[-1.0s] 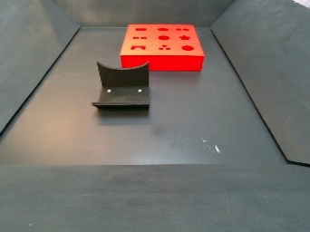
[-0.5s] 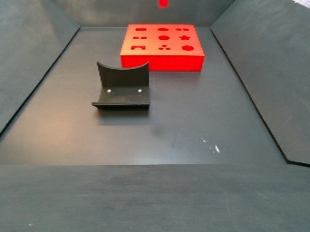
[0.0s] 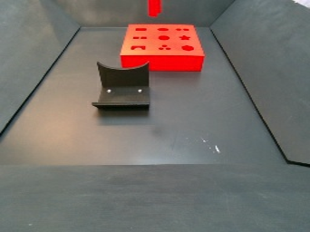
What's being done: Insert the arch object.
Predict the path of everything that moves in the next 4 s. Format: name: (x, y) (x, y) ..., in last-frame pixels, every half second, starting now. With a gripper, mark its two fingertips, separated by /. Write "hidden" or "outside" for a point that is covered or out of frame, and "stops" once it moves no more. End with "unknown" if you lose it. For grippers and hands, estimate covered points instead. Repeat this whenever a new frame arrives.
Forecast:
red arch peg: (155, 4) (148, 6) (142, 7) (140, 10) (135, 12) (135, 16) (136, 21) (136, 26) (137, 29)
robot gripper: outside outside outside outside outside outside (131, 2)/(132, 0) (133, 6)/(133, 3) (134, 10)/(135, 6)

